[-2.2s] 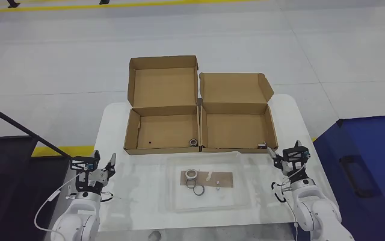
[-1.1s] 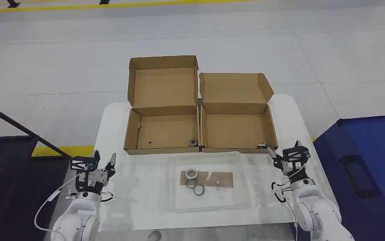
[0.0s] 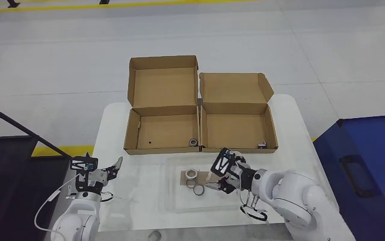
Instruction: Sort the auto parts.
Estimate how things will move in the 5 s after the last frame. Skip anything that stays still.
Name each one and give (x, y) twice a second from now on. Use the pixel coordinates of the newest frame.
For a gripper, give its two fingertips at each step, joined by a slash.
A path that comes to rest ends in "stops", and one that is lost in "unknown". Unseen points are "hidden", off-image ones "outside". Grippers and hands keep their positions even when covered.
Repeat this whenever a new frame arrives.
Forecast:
thin metal bearing ring: (199, 190) (199, 190) (199, 190) (199, 190) (199, 190) (199, 190) (199, 191) (203, 188) (209, 186) (208, 186) (205, 185)
right gripper: (205, 185)/(224, 158) (197, 195)/(212, 158) (198, 194)/(209, 166) (199, 193)/(206, 173) (199, 192)/(204, 181) (200, 191)/(203, 185) (201, 190)/(203, 186) (206, 187)/(207, 183) (213, 184)/(211, 179) (212, 184)/(210, 179) (208, 183)/(206, 178)

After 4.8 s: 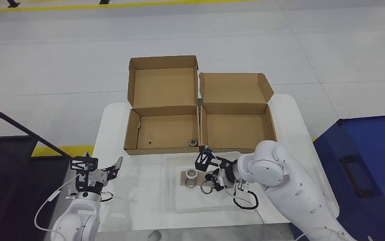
thin metal bearing ring: (206, 187) (204, 183) (197, 192) (202, 205) (198, 188) (195, 173) (198, 157) (217, 159) (247, 164) (276, 180) (303, 212)
right gripper: (211, 184)/(208, 180) (205, 180)/(204, 175) (196, 189)/(193, 183) (201, 201)/(197, 196) (196, 187)/(191, 184) (192, 177)/(190, 173) (191, 166)/(195, 161) (207, 166)/(213, 161) (235, 171)/(241, 165) (261, 186)/(268, 179) (282, 216)/(291, 207)

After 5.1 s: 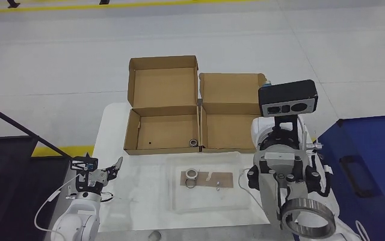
thin metal bearing ring: (308, 219) (253, 200) (220, 183) (269, 176) (289, 164) (280, 142) (250, 123) (235, 113) (240, 108) (251, 114) (256, 126)
right gripper: (286, 222)/(296, 212) (243, 197)/(246, 189) (216, 176)/(215, 171) (252, 173)/(261, 169) (266, 168)/(278, 161) (260, 150)/(271, 144) (235, 130)/(244, 127) (222, 121)/(230, 118) (227, 117)/(235, 114) (237, 120)/(246, 118) (244, 130)/(249, 125)

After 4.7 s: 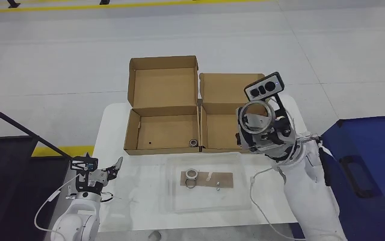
thin metal bearing ring: (256, 117) (256, 132) (253, 136) (248, 132) (232, 141) (201, 167) (188, 185) (192, 188) (207, 164) (186, 164) (200, 170)
right gripper: (242, 124)/(250, 121) (245, 135)/(248, 128) (245, 137)/(245, 130) (244, 133)/(242, 127) (231, 141)/(228, 136) (201, 167)/(198, 164) (189, 187)/(186, 182) (195, 193)/(190, 187) (209, 168)/(206, 165) (186, 164)/(187, 167) (199, 169)/(198, 166)

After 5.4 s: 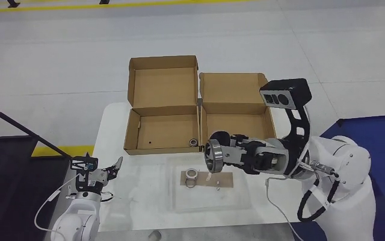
thin metal bearing ring: (214, 156) (220, 145) (228, 128) (221, 136) (192, 154) (168, 112) (166, 113) (165, 121) (165, 130) stops
right gripper: (212, 154)/(213, 148) (217, 146)/(217, 141) (224, 135)/(224, 129) (218, 143)/(217, 137) (192, 159)/(189, 156) (168, 113)/(170, 117) (166, 114)/(168, 116) (166, 122)/(168, 121) (167, 129)/(168, 127) (166, 132)/(168, 127) (162, 132)/(164, 127)

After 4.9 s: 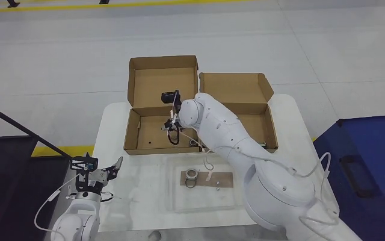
right gripper: (165, 130)/(167, 125) (153, 140)/(153, 135) (144, 151)/(143, 145) (139, 162)/(137, 156) (141, 172)/(137, 167) (169, 177)/(165, 171) (192, 180)/(188, 174) (196, 177)/(191, 171) (196, 177)/(191, 172) (194, 177)/(189, 172) (192, 177)/(188, 172)

